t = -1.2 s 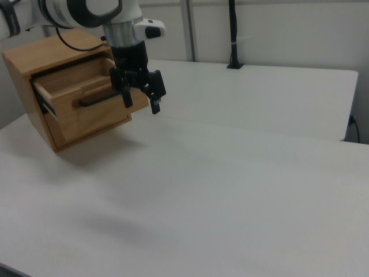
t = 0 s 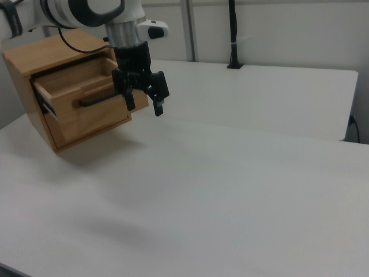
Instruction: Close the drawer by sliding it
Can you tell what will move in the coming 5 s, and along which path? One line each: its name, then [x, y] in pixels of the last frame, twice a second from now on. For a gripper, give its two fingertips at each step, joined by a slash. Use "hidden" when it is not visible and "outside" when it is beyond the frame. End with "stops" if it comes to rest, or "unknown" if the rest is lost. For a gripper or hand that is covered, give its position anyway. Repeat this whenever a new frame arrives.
wooden drawer with black handle: [86, 94] [86, 94] [86, 94] [86, 94] [86, 94] [86, 94] [85, 93] [83, 90] [80, 87] [77, 85] [75, 82]
gripper: [159, 115]/[134, 110] [161, 117]/[132, 115] [155, 123]/[132, 126] [131, 121]/[131, 121] [131, 117]/[131, 118] [127, 120]/[127, 120] [120, 112]/[120, 112] [116, 106]/[115, 106] [104, 106]/[103, 106] [100, 103]/[100, 103] [101, 100]/[101, 101]

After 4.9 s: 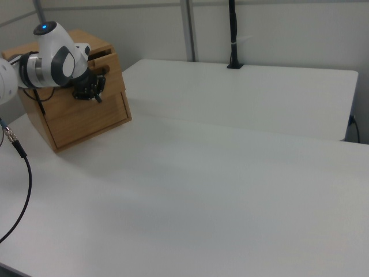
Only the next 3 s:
gripper: [100, 101]/[100, 101] [98, 98]/[98, 98] [92, 100]/[92, 100] [95, 84]/[92, 86] [117, 88]/[92, 91] [126, 105]/[99, 102] unknown

